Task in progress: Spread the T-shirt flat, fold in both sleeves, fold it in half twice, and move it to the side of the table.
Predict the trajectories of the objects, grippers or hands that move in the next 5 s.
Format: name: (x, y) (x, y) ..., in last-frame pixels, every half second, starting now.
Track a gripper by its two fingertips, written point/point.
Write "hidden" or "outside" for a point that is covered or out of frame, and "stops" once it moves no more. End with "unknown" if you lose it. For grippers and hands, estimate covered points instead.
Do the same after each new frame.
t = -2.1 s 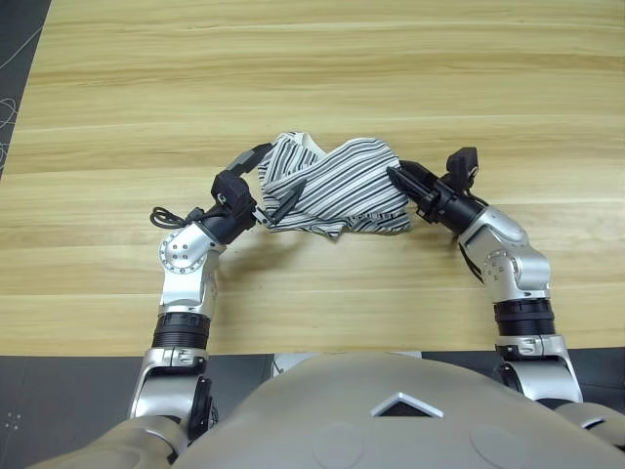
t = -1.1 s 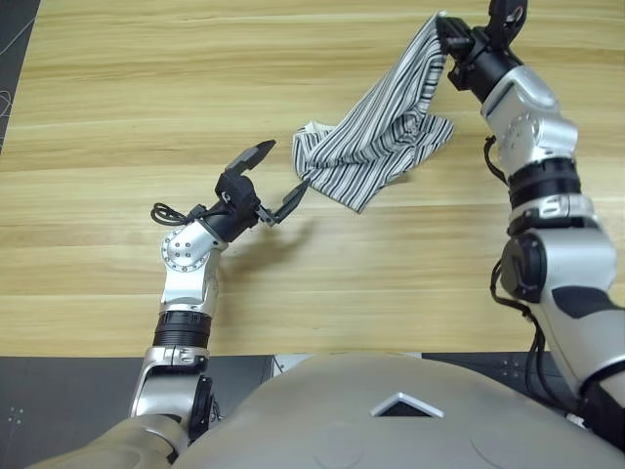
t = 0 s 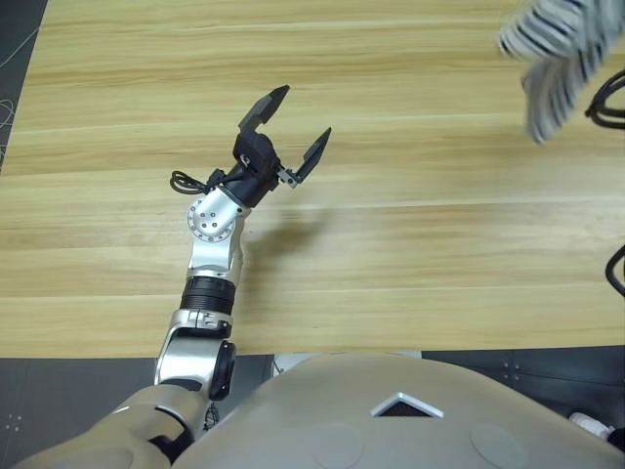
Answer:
black-and-white striped T-shirt: (559, 53) (426, 59) (484, 85) (456, 104) (414, 117) stops
left gripper: (289, 85)/(331, 127) (270, 82)/(314, 123) (265, 58)/(311, 99) (267, 73)/(313, 113) (264, 96)/(308, 135) (263, 96)/(308, 135) (263, 97)/(307, 134) (261, 99)/(305, 136) (256, 103)/(301, 139) (253, 106)/(299, 141) (258, 108)/(302, 145)
right gripper: outside outside outside outside (452, 61)/(443, 72) (476, 57)/(461, 75) (487, 79)/(466, 99) (500, 103)/(479, 127) (490, 131)/(480, 158) (477, 140)/(474, 167) (468, 141)/(467, 163)

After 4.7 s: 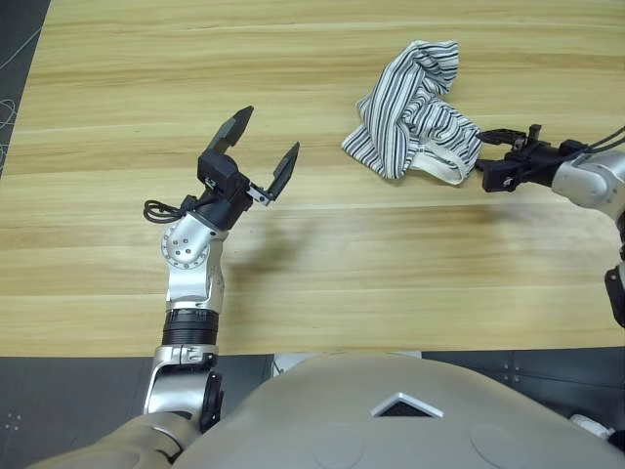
black-and-white striped T-shirt: (414, 117) (410, 118) (407, 118) (407, 127) (408, 133) (408, 133) (408, 133) (409, 133) (407, 124) (403, 108) (399, 93)
left gripper: (253, 107)/(299, 142) (261, 109)/(305, 147) (269, 111)/(310, 152) (320, 141)/(346, 185) (354, 163)/(371, 209) (342, 169)/(361, 214) (329, 175)/(350, 219) (327, 177)/(348, 221) (332, 174)/(355, 216) (341, 170)/(367, 207) (356, 169)/(386, 200)
right gripper: (476, 136)/(474, 163) (463, 145)/(463, 163) (451, 154)/(452, 163) (463, 94)/(464, 101) (484, 116)/(485, 136) (461, 167)/(458, 202) (430, 175)/(429, 211) (429, 184)/(431, 203) outside outside outside

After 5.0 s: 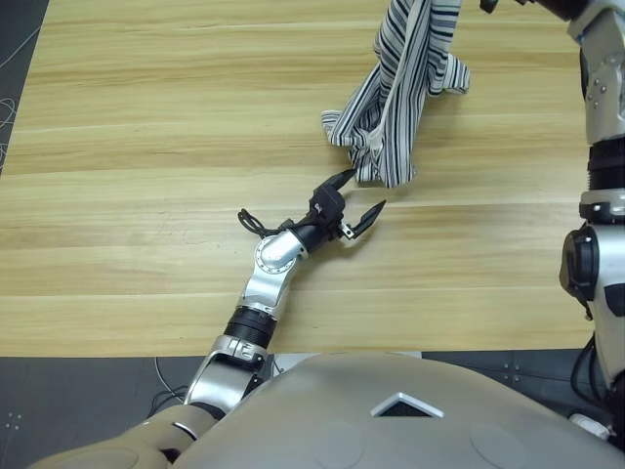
black-and-white striped T-shirt: (399, 93) (399, 93) (399, 93) (399, 93) (399, 93) (388, 110) (357, 196) (340, 150) (327, 66) (313, 90) (299, 113)
left gripper: (356, 169)/(386, 200) (367, 170)/(401, 193) (376, 172)/(407, 185) (383, 175)/(399, 180) (390, 177)/(398, 177) (308, 160)/(315, 164) (259, 290)/(259, 297) outside outside outside (186, 80)/(183, 70)
right gripper: outside outside outside outside outside (450, 23)/(446, 34) (463, 201)/(463, 211) outside outside outside (409, 120)/(406, 131)

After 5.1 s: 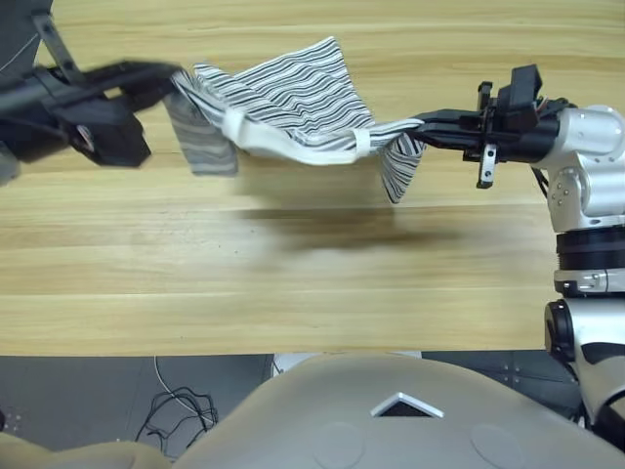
black-and-white striped T-shirt: (296, 117) (298, 151) (299, 186) (301, 213) (307, 208) (334, 190) stops
left gripper: (186, 80)/(183, 70) (206, 179)/(205, 175) (227, 278)/(228, 280) (239, 355)/(242, 361) (224, 335)/(229, 343) (247, 283)/(247, 299) (222, 251)/(229, 268) (196, 220)/(212, 236) (203, 230)/(211, 236) (209, 229)/(213, 231) (215, 222)/(219, 224)
right gripper: (409, 120)/(406, 131) (413, 168)/(413, 182) (417, 216)/(420, 233) (406, 228)/(410, 244) (356, 120)/(353, 125) (387, 109)/(384, 114) outside outside outside outside outside

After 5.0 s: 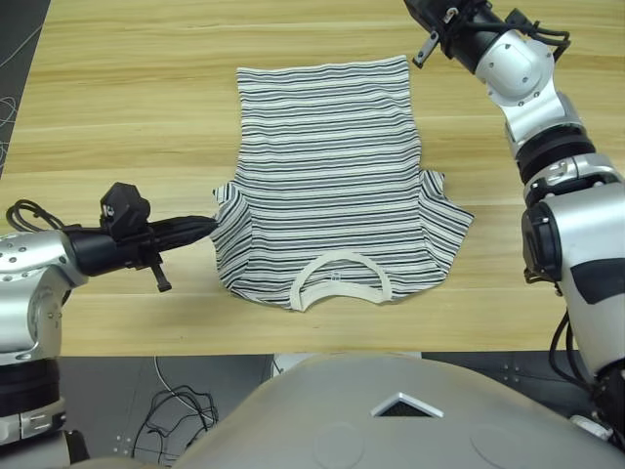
left gripper: (215, 222)/(219, 224) (268, 224)/(272, 225) (298, 225)/(302, 229) (292, 209)/(297, 220) (243, 161)/(255, 178) (179, 106)/(197, 122) (181, 113)/(198, 128) (185, 118)/(202, 133) (186, 121)/(203, 136) (192, 130)/(208, 145) (193, 133)/(210, 148)
right gripper: outside outside outside outside (503, 140)/(489, 157) (495, 200)/(482, 217) (471, 220)/(460, 234) (466, 215)/(453, 230) (457, 223)/(450, 229) (438, 206)/(431, 214) (408, 217)/(401, 226)

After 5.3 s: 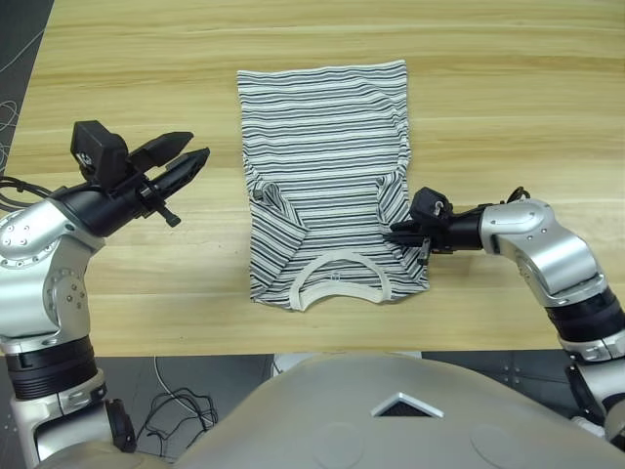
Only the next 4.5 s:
black-and-white striped T-shirt: (331, 184) (331, 184) (331, 184) (331, 184) (331, 184) (331, 184) (331, 184) (334, 209) (332, 188) (332, 166)
left gripper: (193, 134)/(210, 149) (201, 140)/(219, 157) (216, 180)/(232, 213) (244, 256)/(241, 290) (264, 268)/(257, 299) (274, 271)/(267, 293) (278, 282)/(273, 289) (283, 305)/(278, 313) (283, 229)/(280, 240) (258, 145)/(256, 155)
right gripper: (389, 227)/(382, 236) (395, 205)/(391, 217) (453, 195)/(450, 220) (438, 251)/(447, 283) (414, 262)/(424, 290) (405, 266)/(413, 285) (405, 272)/(410, 278) (414, 285)/(418, 293) (407, 200)/(408, 209) (409, 118)/(410, 127)

